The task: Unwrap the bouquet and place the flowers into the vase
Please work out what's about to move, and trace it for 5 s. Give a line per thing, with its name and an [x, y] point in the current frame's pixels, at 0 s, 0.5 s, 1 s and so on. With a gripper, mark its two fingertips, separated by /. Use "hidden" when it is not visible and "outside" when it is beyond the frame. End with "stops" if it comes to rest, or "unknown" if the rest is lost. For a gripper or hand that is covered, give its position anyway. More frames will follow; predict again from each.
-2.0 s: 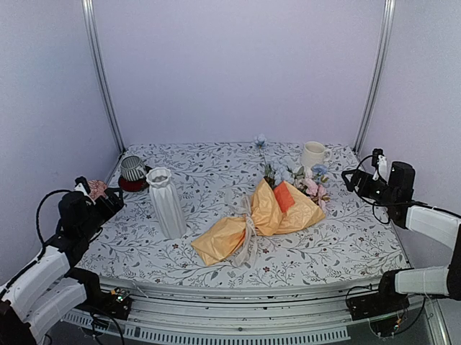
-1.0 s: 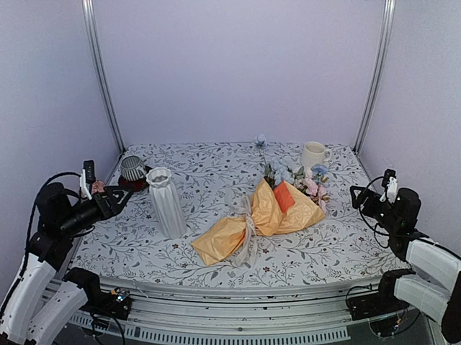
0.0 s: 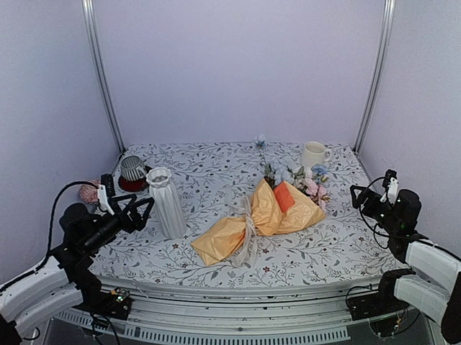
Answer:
white ribbed vase: [166, 203] [166, 203] [166, 203] [166, 203] [166, 203] [166, 200] [164, 181] [167, 159] stops
robot's left gripper: [137, 197]/[154, 201] [146, 198]/[165, 205] [151, 195]/[171, 205] [153, 190]/[174, 202] [155, 187]/[176, 198] [155, 187]/[174, 197] [150, 164]/[170, 169] [154, 144]/[173, 148] [156, 143]/[177, 148] [148, 149]/[169, 153] [141, 171]/[162, 173]

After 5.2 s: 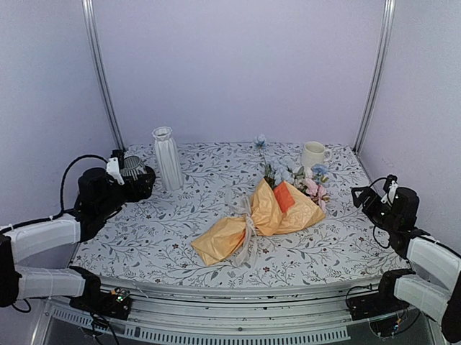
bouquet in orange paper: [268, 209] [268, 209] [268, 209] [263, 204] [257, 198] [276, 202] [277, 203] [274, 200] [267, 197] [260, 194] [257, 193]
cream printed ribbon: [246, 227] [246, 227] [246, 227] [243, 222] [240, 217] [259, 221] [260, 221] [259, 219] [251, 215] [243, 210] [239, 208]
robot's left gripper: [134, 178]/[155, 176] [162, 201]/[178, 204] [191, 221]/[206, 229] [202, 228]/[215, 236] [204, 235]/[217, 242] [227, 241]/[239, 250] [228, 238]/[241, 247] [216, 235]/[230, 241] [206, 229]/[221, 235] [190, 220]/[207, 225] [190, 213]/[206, 219]
robot's right gripper: [353, 189]/[368, 203] [333, 195]/[346, 208] [308, 215]/[320, 228] [296, 200]/[306, 212] [281, 185]/[291, 197] [301, 199]/[317, 205] [310, 214]/[327, 221] [297, 201]/[309, 208] [267, 189]/[282, 197] [285, 198]/[303, 203] [285, 215]/[296, 215]

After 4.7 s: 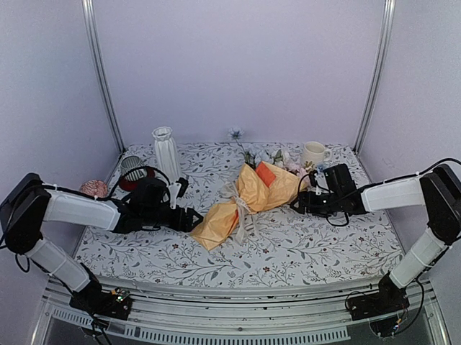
bouquet in orange paper: [256, 193] [257, 193] [258, 193] [261, 195] [267, 202] [275, 206] stops
cream printed ribbon: [239, 208] [239, 208] [239, 208] [244, 212] [258, 223] [269, 225] [273, 226] stops
robot's left gripper: [186, 215]/[202, 219] [197, 212]/[212, 218] [203, 220]/[216, 225] [207, 229]/[221, 235] [208, 234]/[222, 242] [199, 209]/[214, 215] [211, 199]/[226, 205] [216, 194]/[232, 202] [222, 193]/[239, 201] [223, 199]/[236, 206] [229, 203]/[229, 203]
robot's right gripper: [291, 205]/[306, 209] [274, 223]/[283, 221] [253, 229]/[263, 225] [256, 225]/[257, 225] [280, 226]/[281, 226] [298, 218]/[298, 218] [303, 221]/[304, 221] stops

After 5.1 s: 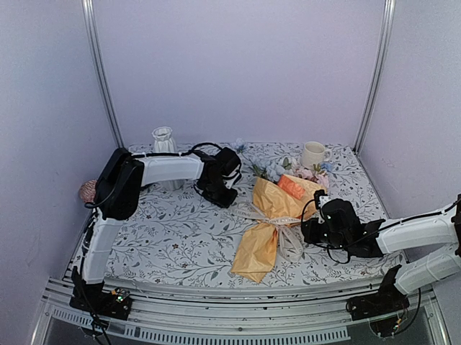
cream printed ribbon: [273, 226] [272, 225] [271, 224] [270, 223] [270, 221] [270, 220] [270, 217] [272, 215] [272, 214] [272, 216] [267, 218]
robot's left gripper: [226, 206]/[226, 206] [224, 208]/[224, 208] [218, 207]/[218, 207] [212, 204]/[212, 204] [207, 201]/[207, 201] [205, 199]/[205, 199] [205, 200]/[205, 200] [205, 201]/[205, 201] [205, 203]/[205, 203] [205, 203]/[205, 203] [212, 173]/[212, 173]
robot's right gripper: [303, 225]/[304, 225] [302, 225]/[302, 225] [298, 222]/[299, 222] [304, 217]/[305, 217] [311, 217]/[312, 217] [309, 210]/[310, 210] [305, 196]/[306, 196] [305, 183]/[306, 183] [306, 172]/[307, 172] [313, 188]/[314, 188] [325, 218]/[325, 219]

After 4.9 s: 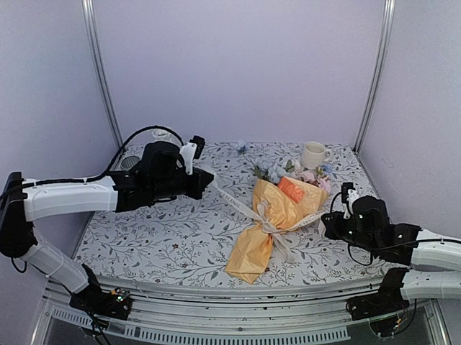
cream printed ribbon: [268, 219] [259, 209] [257, 206] [259, 208] [263, 208] [261, 206] [261, 203] [257, 199] [250, 195] [249, 194] [253, 209]
robot's left gripper: [212, 178]/[212, 178] [201, 157]/[201, 157] [193, 151]/[193, 151] [182, 156]/[182, 156] [177, 159]/[177, 159] [174, 160]/[174, 160] [167, 159]/[167, 159] [164, 140]/[164, 140] [156, 128]/[156, 128] [146, 133]/[146, 133] [144, 153]/[144, 153]
robot's right gripper: [322, 217]/[323, 217] [330, 215]/[331, 215] [331, 215]/[332, 215] [339, 208]/[339, 208] [348, 203]/[349, 204] [345, 190]/[345, 190] [346, 174]/[347, 174] [349, 175]/[350, 175] [351, 179]/[352, 179] [360, 163]/[360, 163] [365, 173]/[365, 173]

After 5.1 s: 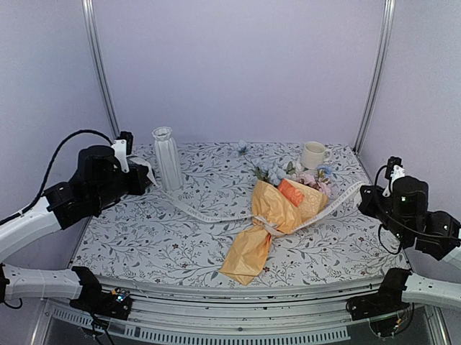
cream printed ribbon: [254, 212] [252, 210] [251, 205] [256, 217] [265, 235] stops
robot's left gripper: [146, 169]/[146, 169] [129, 154]/[129, 154] [111, 138]/[111, 138] [111, 152]/[114, 151] [72, 158]/[86, 147] [124, 154]/[141, 152] [177, 177]/[191, 182] [201, 194]/[212, 201] [217, 215]/[227, 222] [228, 231]/[238, 239] [228, 229]/[240, 238]
robot's right gripper: [361, 188]/[362, 188] [377, 180]/[377, 181] [399, 162]/[400, 163] [401, 173]/[407, 177] [412, 171]/[422, 184] [374, 163]/[388, 171] [311, 190]/[327, 188] [287, 207]/[299, 204] [271, 217]/[279, 215] [267, 232]/[273, 230] [269, 231]/[275, 229]

